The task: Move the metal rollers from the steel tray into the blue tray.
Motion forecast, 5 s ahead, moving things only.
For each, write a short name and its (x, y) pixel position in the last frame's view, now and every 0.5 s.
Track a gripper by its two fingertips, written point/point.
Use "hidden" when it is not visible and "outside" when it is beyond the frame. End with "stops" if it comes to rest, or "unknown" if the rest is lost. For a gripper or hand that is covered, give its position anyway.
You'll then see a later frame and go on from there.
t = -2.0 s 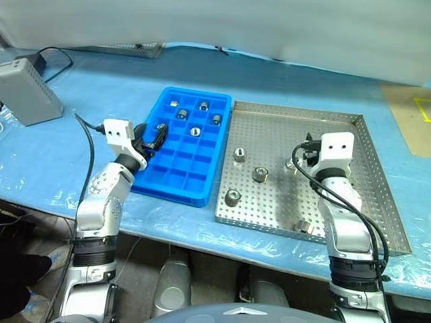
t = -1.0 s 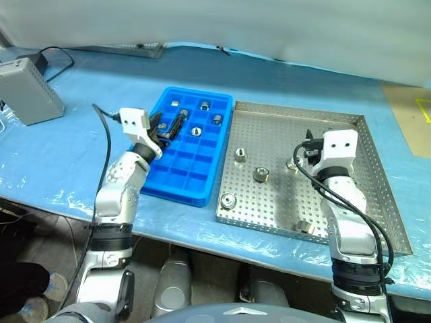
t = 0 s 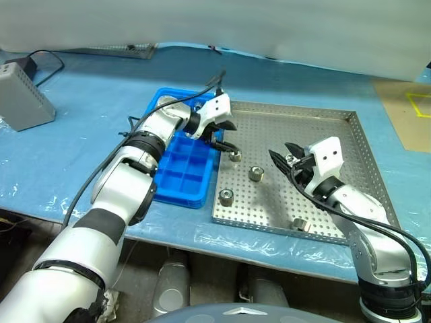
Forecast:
metal roller: (235, 155) (232, 155) (229, 156) (223, 157) (218, 157) (219, 157) (226, 157) (225, 157) (222, 157) stops
metal roller: (256, 174) (253, 173) (250, 173) (244, 172) (239, 172) (240, 172) (247, 172) (246, 172) (242, 172) (241, 172) (239, 172)
metal roller: (226, 197) (222, 200) (221, 198) (216, 199) (209, 202) (211, 199) (219, 197) (216, 198) (214, 199) stops
metal roller: (290, 161) (286, 160) (282, 159) (275, 158) (271, 155) (271, 155) (279, 158) (278, 157) (274, 156) (272, 156) (270, 156)
metal roller: (301, 225) (298, 223) (295, 222) (290, 220) (286, 219) (287, 218) (293, 221) (293, 220) (290, 218) (288, 217) (286, 217)
left gripper: (237, 129)/(240, 151) (235, 141)/(238, 160) (233, 148)/(237, 164) (228, 148)/(231, 163) (224, 145)/(225, 158) (224, 123)/(225, 136) (232, 127)/(230, 153) (226, 149)/(221, 170) (224, 151)/(221, 169) (223, 152)/(221, 168) (222, 151)/(222, 165)
right gripper: (269, 149)/(285, 143) (279, 157)/(296, 152) (286, 158)/(304, 153) (288, 158)/(307, 154) (287, 155)/(305, 151) (281, 149)/(300, 146) (277, 149)/(296, 145) (279, 154)/(297, 150) (282, 158)/(300, 154) (284, 160)/(302, 157) (283, 157)/(301, 153)

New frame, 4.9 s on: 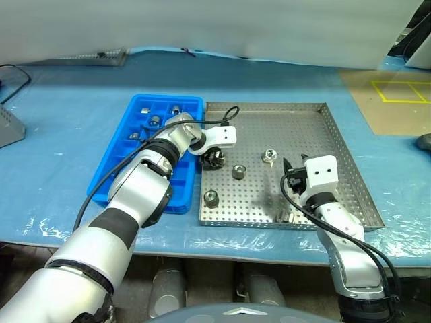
metal roller: (218, 157) (222, 155) (190, 140) (162, 134) (162, 147) (161, 148) (159, 150) (138, 159) (129, 164) (124, 167) (121, 168)
metal roller: (238, 172) (240, 172) (251, 173) (265, 176) (274, 178) (271, 177) (272, 177) (254, 172) (246, 171) (242, 170) (239, 167)
metal roller: (211, 199) (210, 201) (221, 199) (232, 198) (239, 199) (238, 197) (238, 197) (222, 198) (215, 198) (212, 198) (211, 198)
metal roller: (269, 156) (271, 155) hidden hidden hidden hidden hidden (281, 157) (278, 156) (273, 155) (270, 155)
metal roller: (286, 217) (287, 218) (297, 223) (309, 230) (317, 236) (315, 234) (316, 234) (299, 223) (292, 218) (288, 217) (286, 215)
left gripper: (222, 152)/(221, 166) (224, 148)/(224, 162) (192, 133)/(196, 147) (163, 128)/(171, 140) (158, 142)/(171, 151) (156, 142)/(172, 150) (187, 107)/(198, 126) (244, 128)/(249, 149) (252, 144)/(257, 164) (248, 155)/(253, 174) (244, 159)/(248, 175)
right gripper: (284, 157)/(301, 154) (281, 153)/(299, 149) (243, 146)/(254, 135) (211, 143)/(218, 127) (210, 145)/(216, 130) (215, 146)/(221, 131) (236, 138)/(245, 124) (271, 136)/(287, 126) (285, 140)/(303, 132) (292, 146)/(311, 138) (293, 152)/(312, 145)

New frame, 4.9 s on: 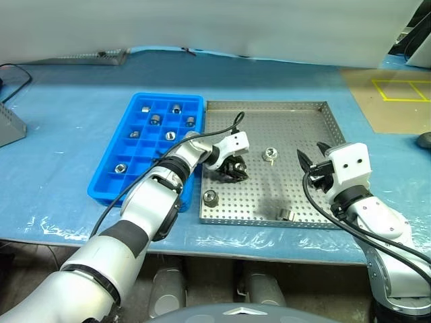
metal roller: (121, 168) (121, 168) (127, 165) hidden hidden hidden (149, 155) hidden hidden hidden hidden
metal roller: (238, 169) (239, 159) (205, 137) (182, 132) (178, 134) (176, 138) (173, 143) hidden hidden hidden hidden
metal roller: (211, 198) (211, 198) (216, 197) (229, 198) (237, 199) (234, 198) (230, 198) (222, 198) (215, 197) (212, 198) (211, 198)
metal roller: (286, 215) (287, 216) (292, 219) (306, 229) (314, 234) (312, 232) (307, 228) (299, 223) (291, 218) (288, 215) (287, 215)
left gripper: (244, 161)/(248, 177) (245, 154)/(249, 169) (211, 131)/(215, 144) (184, 126)/(193, 135) (176, 127)/(190, 136) (196, 118)/(207, 131) (227, 113)/(232, 132) (227, 137)/(229, 155) (227, 160)/(226, 179) (219, 174)/(218, 194) (215, 184)/(216, 202)
right gripper: (297, 149)/(317, 142) (276, 165)/(292, 155) (250, 159)/(262, 147) (228, 158)/(235, 143) (223, 162)/(229, 146) (238, 155)/(246, 141) (258, 150)/(269, 138) (268, 161)/(282, 150) (278, 171)/(294, 163) (277, 177)/(293, 169) (271, 180)/(286, 172)

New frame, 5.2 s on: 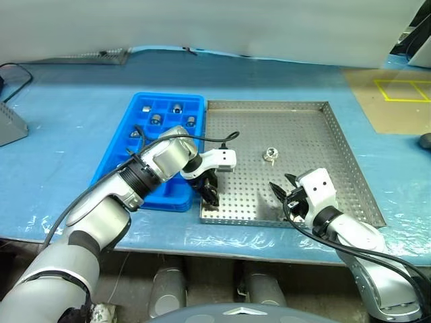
metal roller: hidden (121, 168) hidden hidden hidden (154, 153) (155, 153) (156, 152) hidden hidden hidden
metal roller: (211, 198) (210, 198) (212, 184) (215, 168) (187, 170) (159, 171) (162, 167) (167, 172) (160, 175) hidden hidden
metal roller: (271, 155) (269, 155) (271, 156) (274, 157) hidden hidden hidden hidden (300, 162) (289, 159) (281, 157)
metal roller: (287, 215) (286, 215) (287, 217) (290, 218) (301, 225) (312, 232) (312, 232) (312, 229) (310, 229) (301, 224) (294, 219)
left gripper: (217, 188)/(218, 205) (216, 190)/(215, 205) (219, 178)/(219, 193) (223, 164)/(224, 178) (191, 165)/(195, 175) (160, 165)/(167, 172) (162, 159)/(173, 166) (168, 145)/(181, 157) (220, 153)/(227, 168) (226, 153)/(234, 167) (232, 152)/(239, 166)
right gripper: (269, 182)/(284, 174) (271, 182)/(286, 175) (265, 176)/(278, 167) (257, 167)/(269, 156) (238, 164)/(245, 151) (218, 160)/(222, 145) (220, 166)/(226, 151) (225, 166)/(230, 152) (287, 164)/(299, 153) (276, 158)/(290, 151) (263, 155)/(280, 151)

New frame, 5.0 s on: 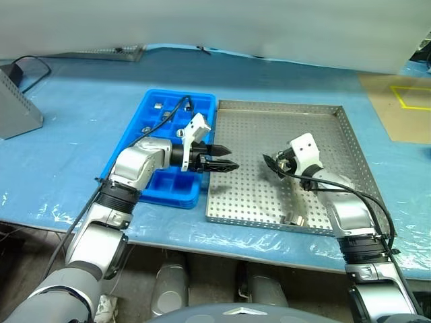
metal roller: hidden hidden hidden (133, 161) (146, 156) (154, 153) hidden hidden hidden hidden hidden
metal roller: hidden hidden hidden hidden hidden (175, 140) (167, 142) hidden hidden hidden hidden
metal roller: hidden hidden (144, 178) (146, 177) (157, 172) (163, 170) (156, 173) (150, 176) (147, 177) (144, 178) (152, 175)
metal roller: (281, 157) (280, 157) (276, 153) (215, 143) (213, 143) (212, 147) (203, 149) hidden hidden hidden (201, 149)
metal roller: hidden hidden hidden hidden hidden (353, 203) hidden (334, 189) (330, 188) (323, 185) (229, 153)
metal roller: (294, 219) (294, 219) (294, 219) (296, 221) hidden hidden (303, 225) (298, 222) (296, 221) (292, 219) (302, 225)
left gripper: (232, 152)/(239, 166) (230, 152)/(238, 166) (222, 149)/(229, 164) (181, 127)/(190, 141) (172, 132)/(183, 145) (175, 135)/(188, 148) (214, 142)/(223, 157) (229, 144)/(237, 159) (231, 144)/(238, 158) (227, 143)/(235, 158) (176, 143)/(186, 157)
right gripper: (263, 155)/(280, 151) (263, 157)/(281, 151) (266, 153)/(279, 147) (205, 149)/(214, 135) (204, 148)/(212, 133) (216, 153)/(225, 135) (277, 173)/(293, 152) (305, 180)/(323, 164) (309, 185)/(325, 173) (307, 186)/(322, 178) (216, 161)/(222, 147)

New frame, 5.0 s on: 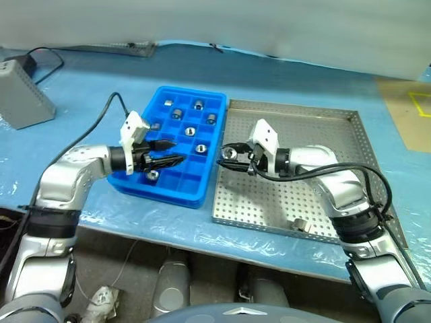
metal roller: hidden (182, 139) (187, 139) (173, 142) (162, 145) stops
metal roller: (152, 175) (170, 169) (174, 169) (162, 172) (152, 175) (153, 175) (153, 175) (153, 175) (153, 175) hidden hidden
metal roller: (201, 149) (219, 148) (223, 148) hidden hidden hidden hidden hidden hidden hidden hidden
metal roller: (229, 153) (208, 165) (211, 180) (200, 182) (191, 183) stops
metal roller: (302, 225) (315, 234) (319, 237) (308, 229) (299, 223) (295, 222) (295, 217) (296, 216) (297, 218) (297, 216) (297, 213)
left gripper: (176, 143)/(186, 157) (162, 155)/(174, 168) (170, 151)/(182, 164) (198, 150)/(207, 164) (220, 149)/(227, 164) (222, 148)/(230, 163) (223, 149)/(231, 164) (222, 150)/(231, 165) (222, 152)/(230, 166) (227, 152)/(237, 167) (245, 154)/(257, 170)
right gripper: (216, 161)/(222, 147) (197, 174)/(201, 159) (203, 180)/(208, 159) (255, 206)/(259, 183) (296, 227)/(300, 203) (297, 224)/(301, 199) (297, 210)/(305, 188) (292, 203)/(301, 182) (286, 201)/(294, 180) (288, 215)/(293, 194) (294, 224)/(300, 203)

